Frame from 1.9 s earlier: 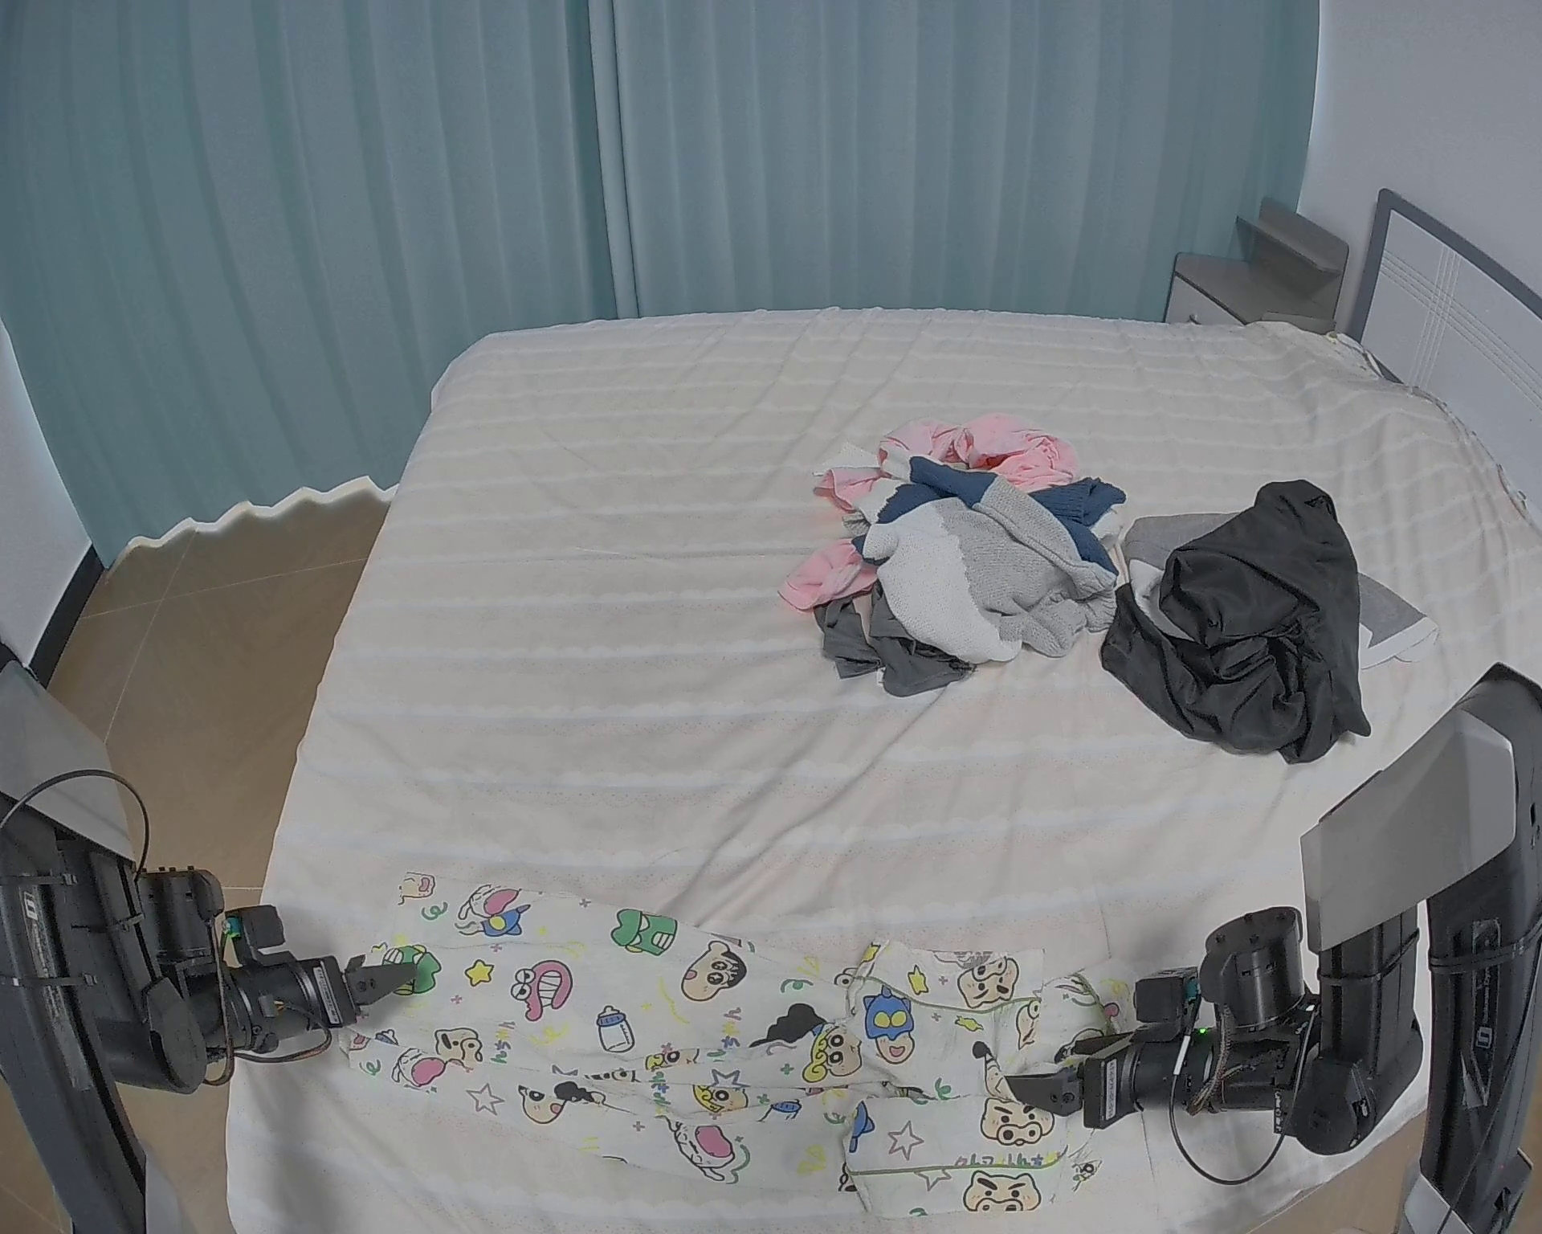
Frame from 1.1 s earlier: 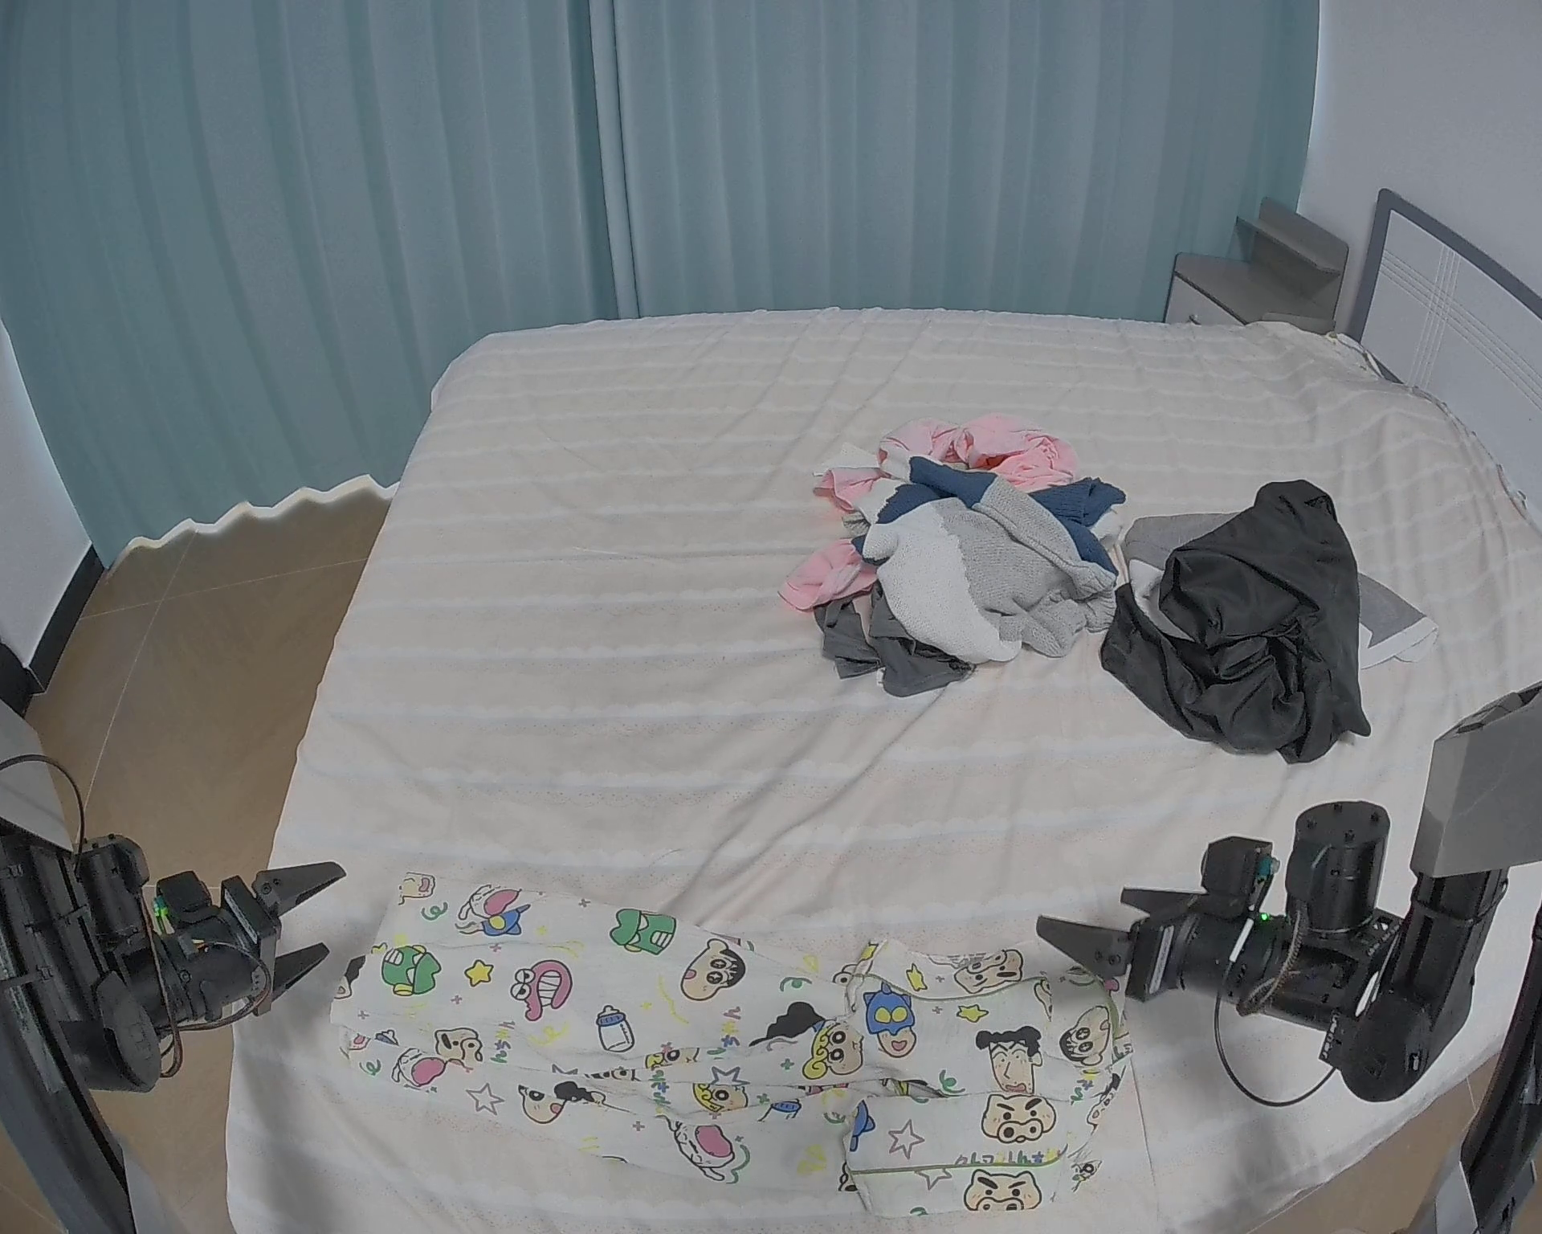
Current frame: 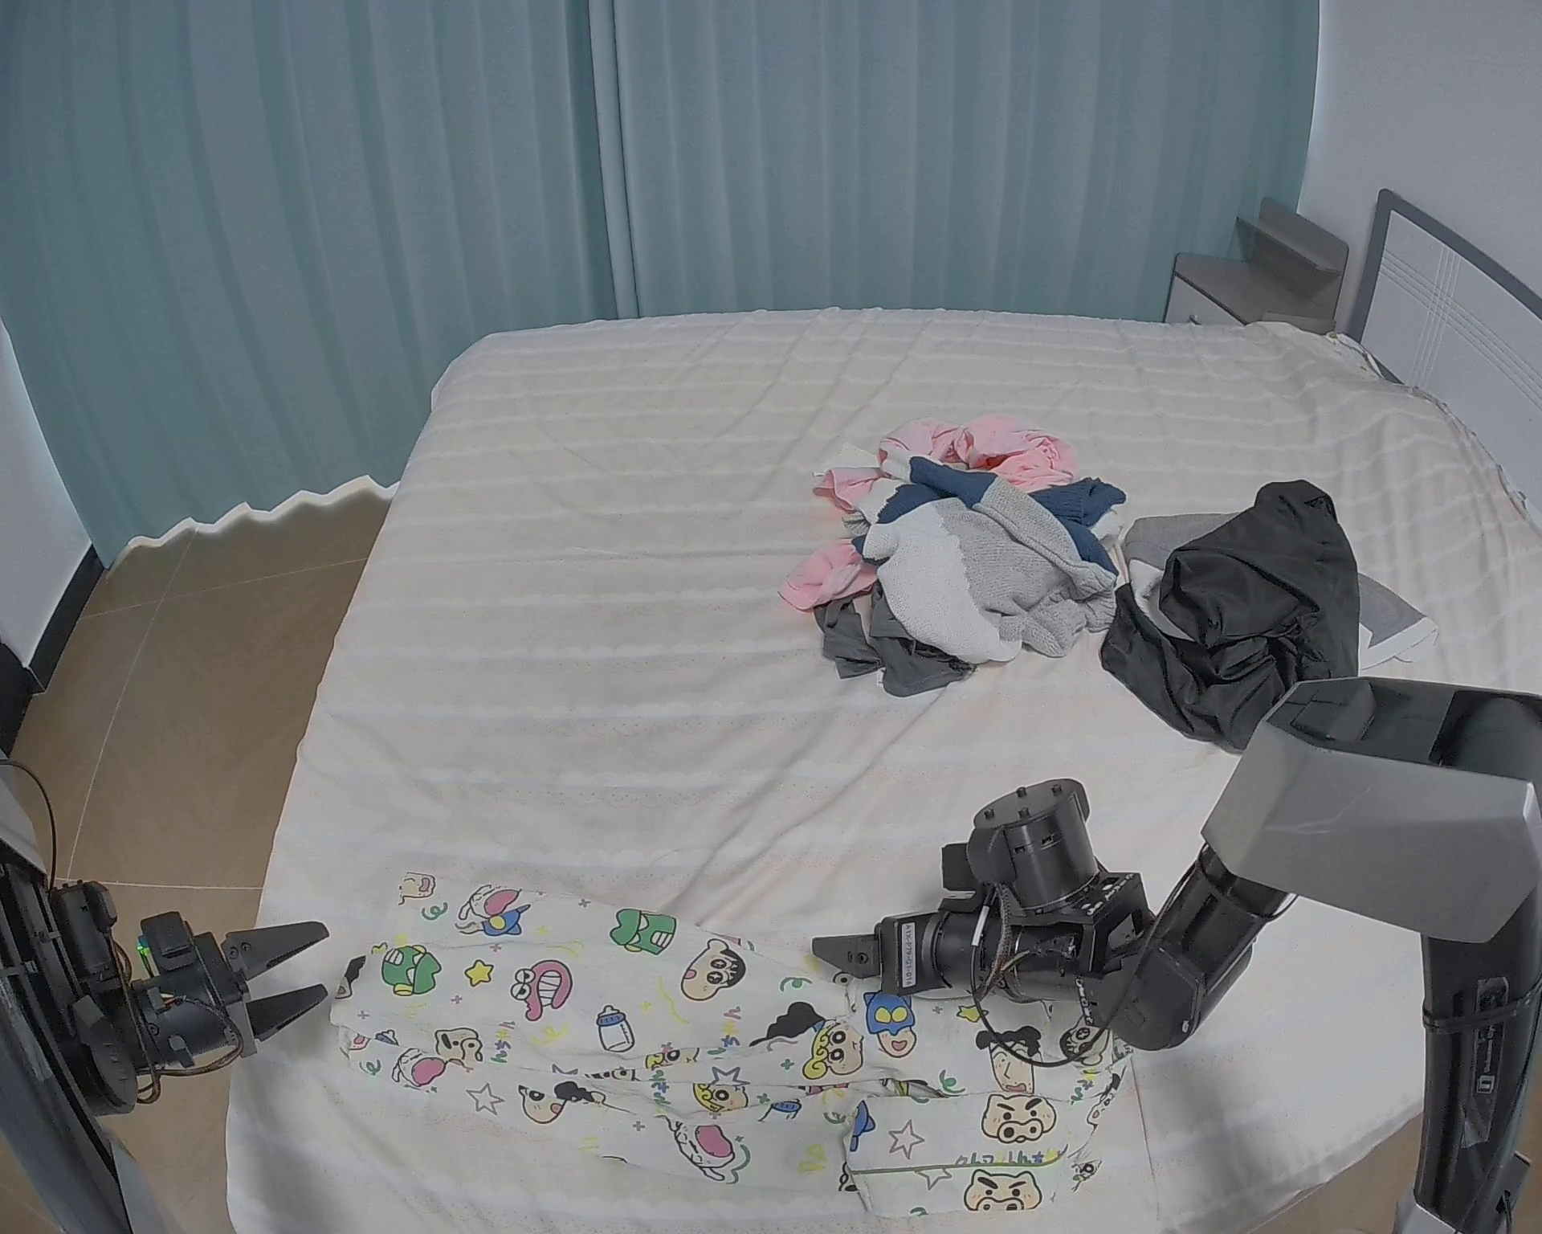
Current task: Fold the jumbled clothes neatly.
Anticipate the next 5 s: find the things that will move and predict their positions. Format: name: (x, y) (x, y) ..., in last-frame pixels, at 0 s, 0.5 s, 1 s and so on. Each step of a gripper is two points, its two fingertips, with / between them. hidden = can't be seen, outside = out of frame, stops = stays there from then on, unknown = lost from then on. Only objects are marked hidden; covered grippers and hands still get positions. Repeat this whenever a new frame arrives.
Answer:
robot's left gripper: (317, 988)/(315, 933) (317, 989)/(316, 933) (317, 989)/(316, 934) (316, 989)/(316, 934) (304, 973)/(340, 935) (329, 852)/(386, 835) (324, 907)/(394, 899) (337, 928)/(408, 936) (367, 948)/(435, 953) (386, 955)/(455, 964) (411, 970)/(452, 977)
robot's right gripper: (815, 929)/(917, 914) (858, 937)/(868, 936) (842, 920)/(847, 919) (799, 904)/(899, 888) (995, 849)/(1094, 853) (1158, 860)/(1235, 867) (1173, 880)/(1245, 885) (1164, 916)/(1234, 918) stops

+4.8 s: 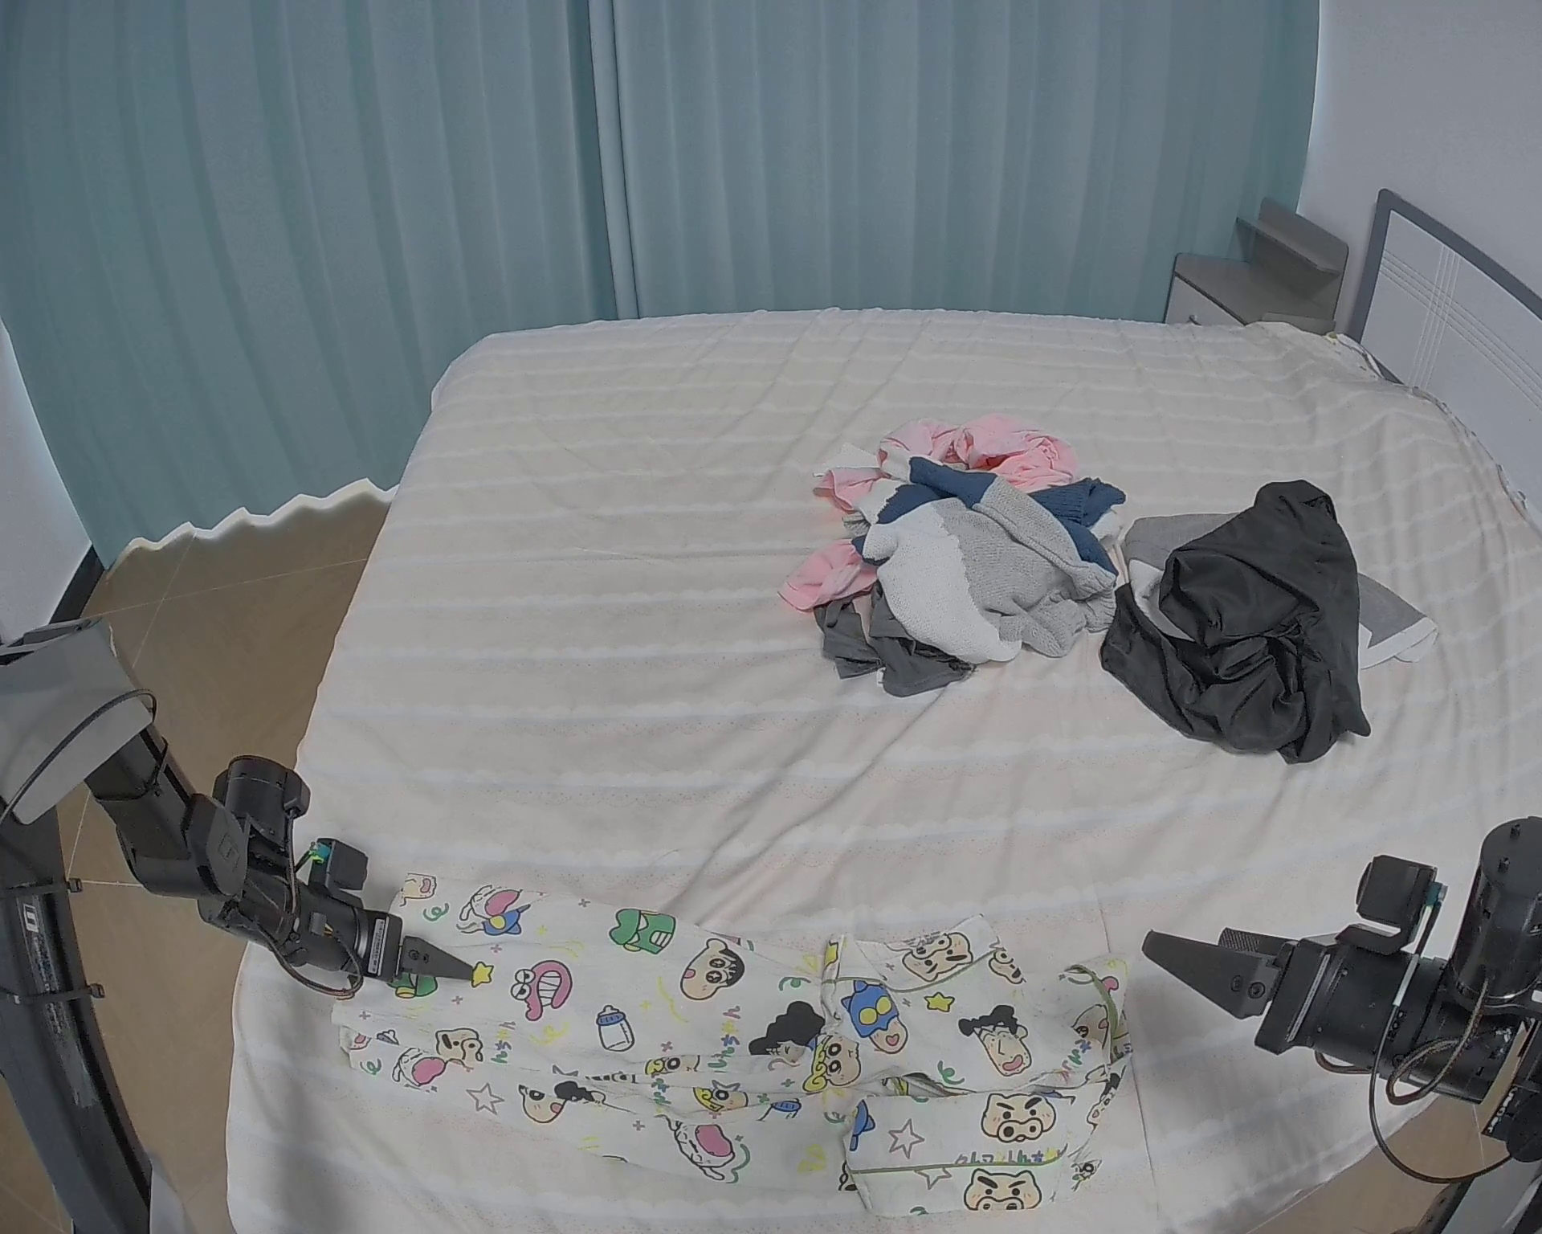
white cartoon-print garment: (747, 1048) (742, 1048) (712, 1043) (638, 1028) (525, 1003) (504, 1000) (559, 1003) (616, 1009) (644, 1014) (653, 1016) (662, 1019)
robot's left gripper: (394, 957)/(464, 969) (424, 980)/(428, 980) (364, 947)/(368, 947) (298, 930)/(302, 930) (196, 887)/(199, 885) (185, 874)/(188, 872) (310, 848)/(314, 845) (517, 870)/(524, 868) (665, 925)/(672, 924) (699, 980)/(760, 973) (674, 973)/(809, 950)

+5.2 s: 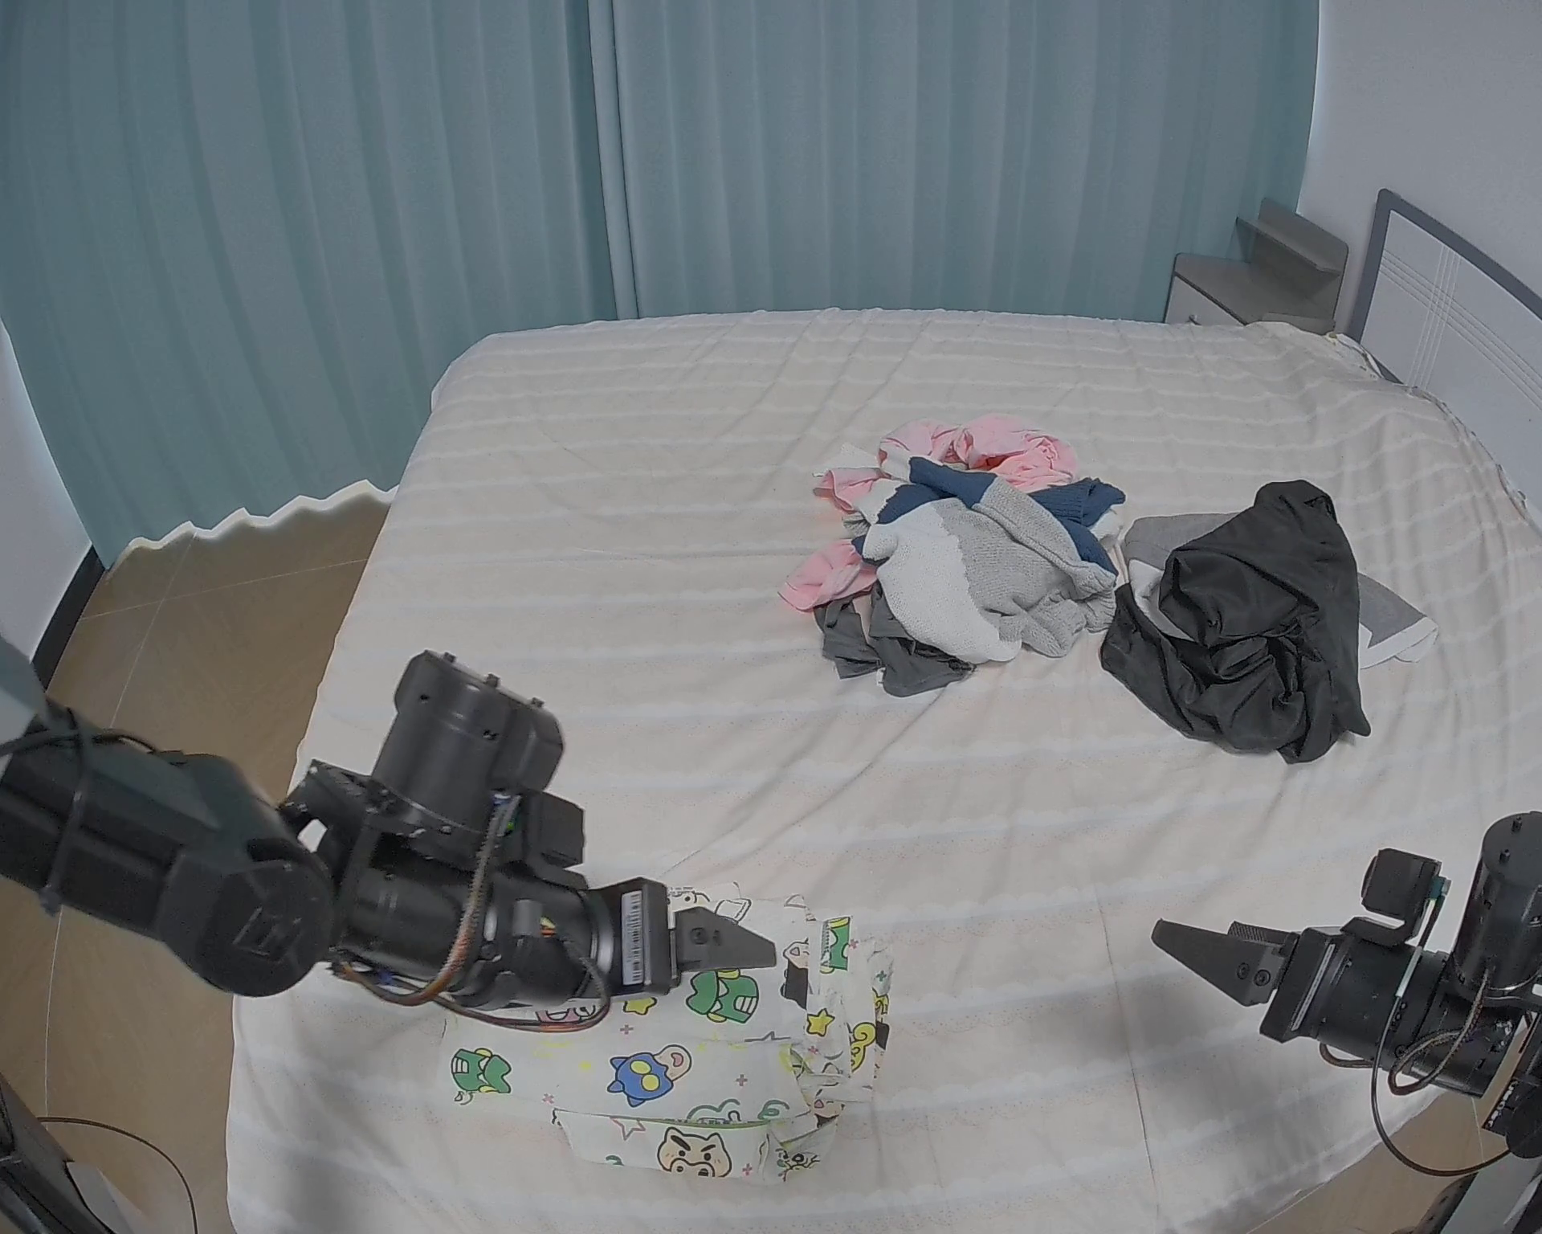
white cartoon-print garment: (665, 1020) (668, 994) (671, 969) stops
robot's left gripper: (634, 978)/(765, 953) (426, 1024)/(512, 983) (396, 1060)/(453, 1020) (383, 1034)/(423, 972) (387, 1047)/(429, 982) stops
robot's right gripper: (1166, 915)/(1236, 918) (1092, 929)/(1156, 931) (816, 945)/(921, 945) (724, 1020)/(834, 996) (696, 1006)/(803, 981) (731, 1013)/(770, 1001) (788, 1051)/(793, 1049) (800, 1098)/(810, 1094) (779, 1061)/(884, 1021) (802, 860)/(902, 851) (748, 861)/(844, 866)

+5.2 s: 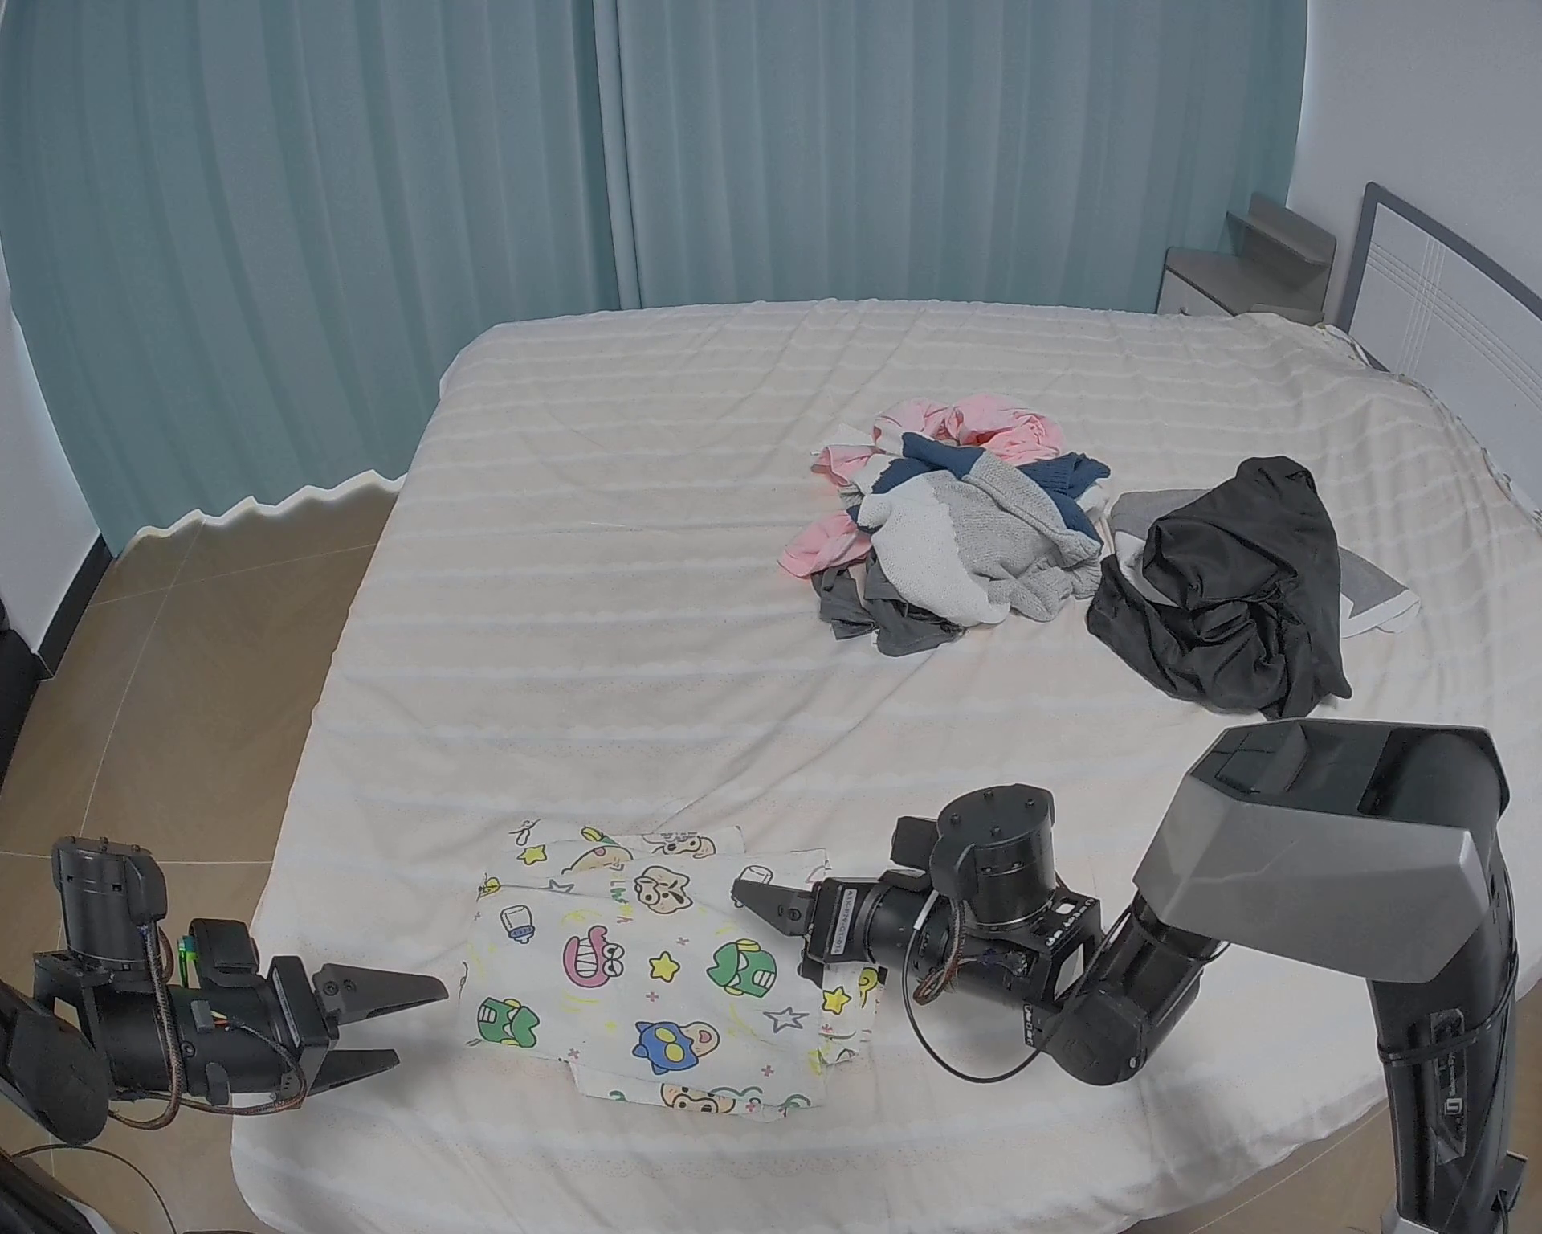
white cartoon-print garment: (677, 966) (677, 966) (678, 966) (679, 966) (685, 967) (728, 969) (810, 970) stops
robot's left gripper: (391, 1055)/(433, 991) (392, 1058)/(434, 992) (392, 1058)/(435, 993) (392, 1058)/(435, 993) (388, 1042)/(427, 973) (384, 1039)/(422, 967) (379, 1009)/(421, 935) (406, 930)/(471, 875) (505, 917)/(582, 881) (578, 935)/(661, 909) (619, 957)/(707, 938)
robot's right gripper: (737, 871)/(834, 875) (745, 874)/(806, 877) (820, 849)/(824, 849) (819, 846)/(853, 850) (841, 861)/(935, 873) (868, 872)/(962, 881) (890, 887)/(984, 895) (952, 913)/(1044, 924) (942, 959)/(1033, 967) (913, 948)/(1002, 958) (898, 944)/(983, 963)

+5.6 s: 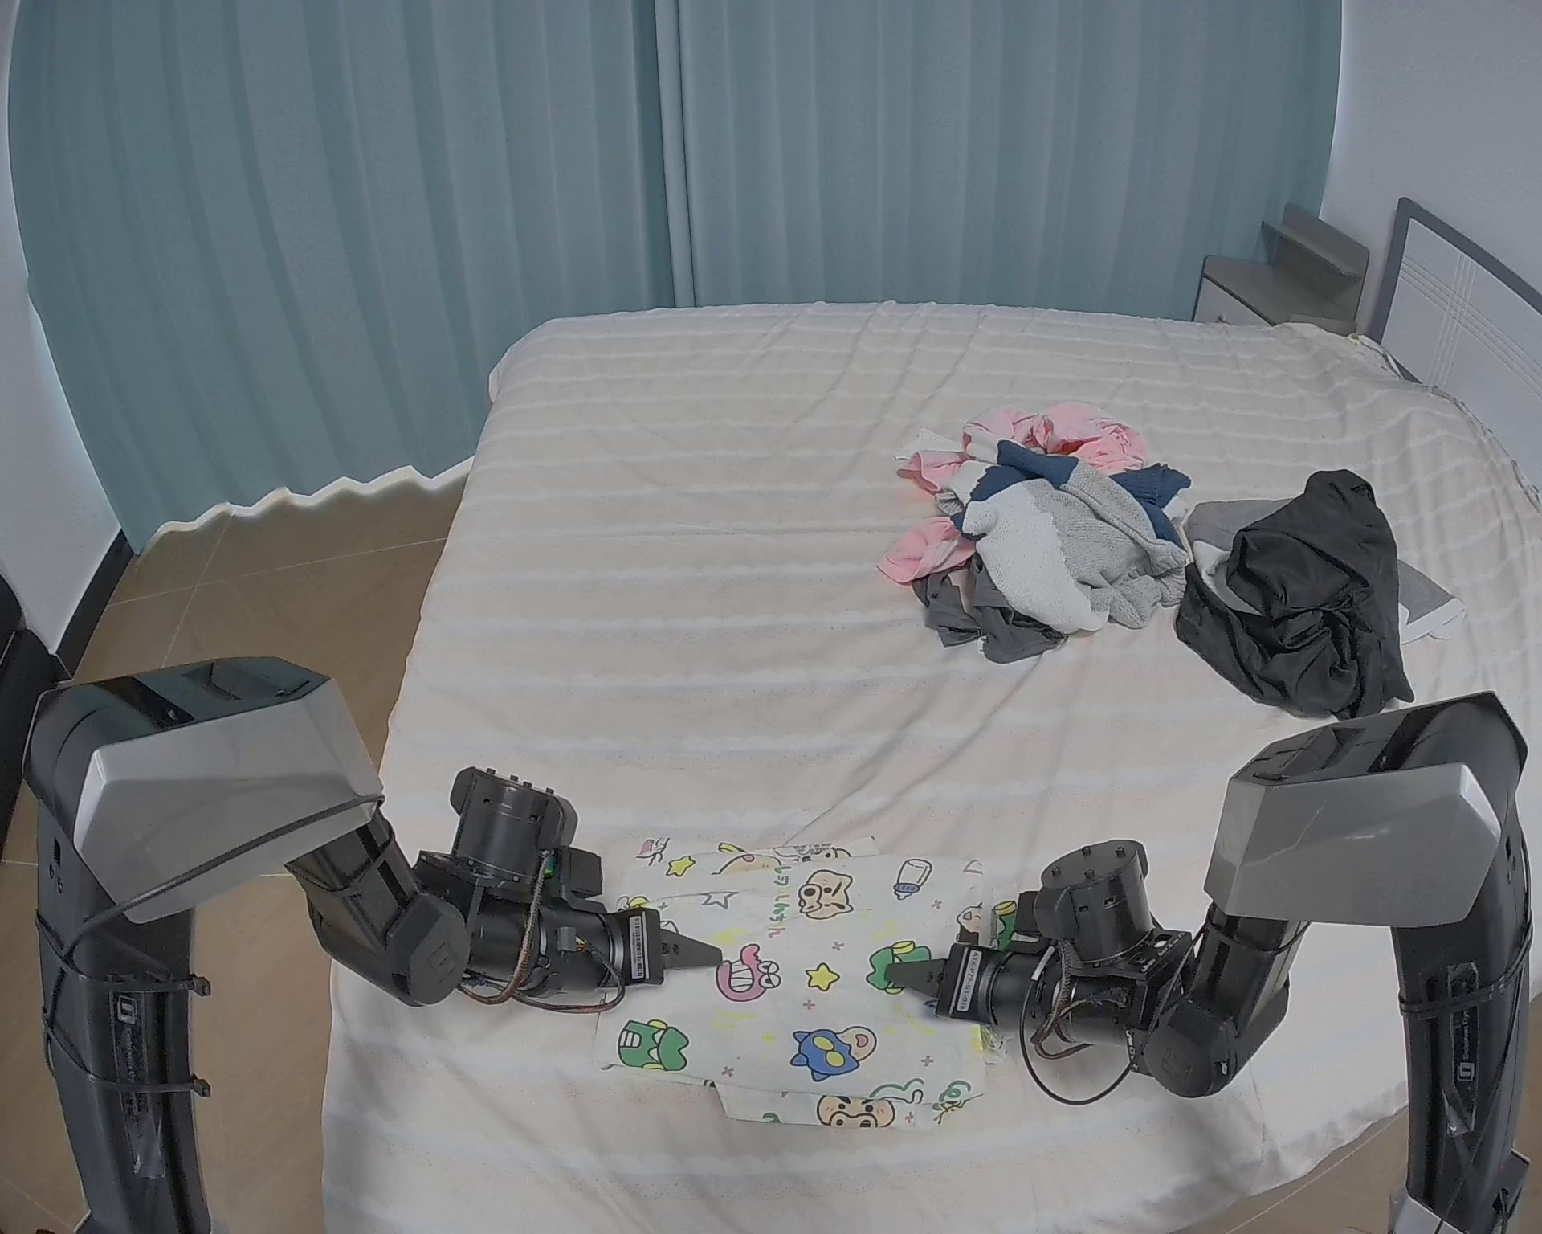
white cartoon-print garment: (812, 981) (802, 972) (796, 943) (813, 935) (833, 924) (853, 918) (867, 921) (870, 928) (866, 947) (863, 966) (863, 966)
robot's left gripper: (655, 962)/(715, 951) (663, 955)/(675, 953) (651, 916)/(663, 912) (674, 917)/(687, 914) (697, 901)/(710, 897) (718, 902)/(731, 899) (747, 902)/(760, 898) (738, 914)/(752, 911) (732, 954)/(745, 951) (661, 957)/(771, 931) (549, 901)/(657, 861)
robot's right gripper: (888, 957)/(947, 969) (909, 948)/(916, 950) (917, 908)/(923, 909) (926, 895)/(933, 897) (942, 881)/(949, 883) (956, 868)/(963, 870) (960, 867)/(967, 869) (968, 874)/(974, 876) (965, 907)/(976, 910) (961, 888)/(1048, 912) (1096, 829)/(1175, 864)

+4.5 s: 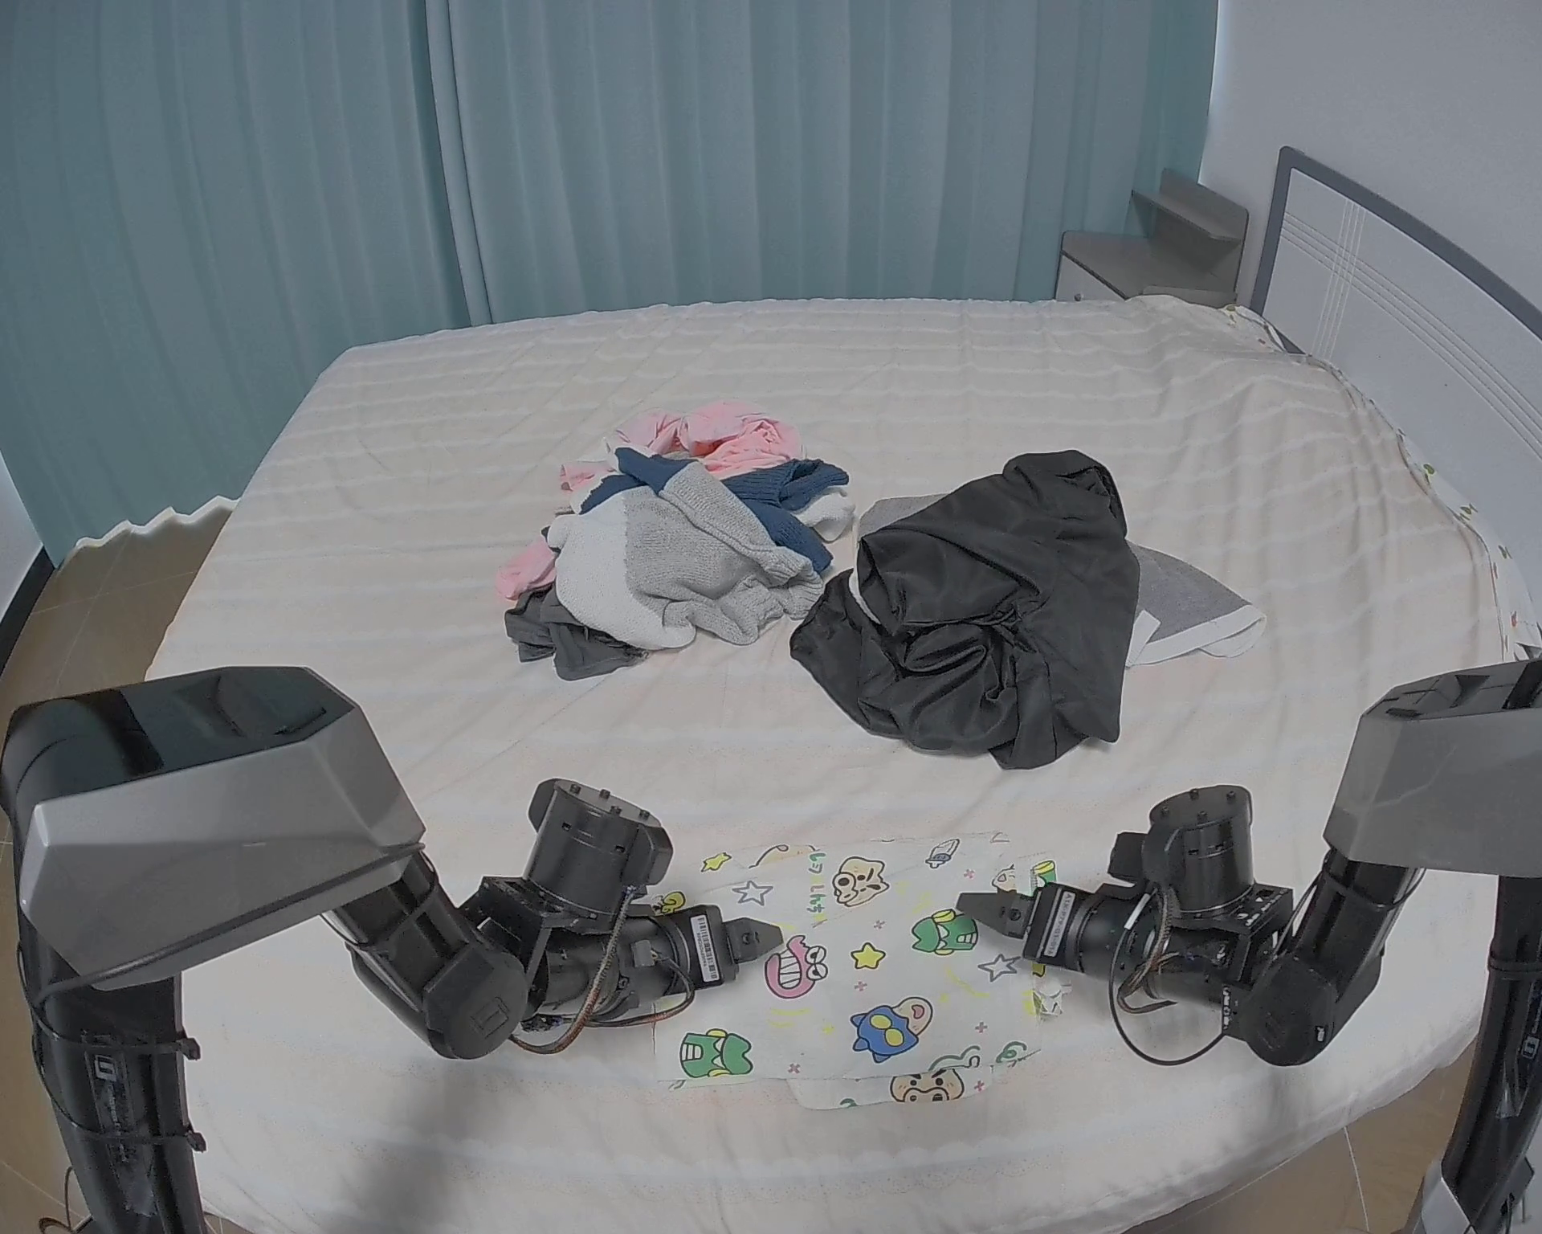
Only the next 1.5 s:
robot's left gripper: (661, 957)/(771, 931) (549, 901)/(657, 861) (320, 864)/(411, 816) (60, 920)/(105, 886)
robot's right gripper: (961, 888)/(1048, 912) (1096, 829)/(1175, 864) (1284, 828)/(1349, 860) (1447, 919)/(1502, 915)

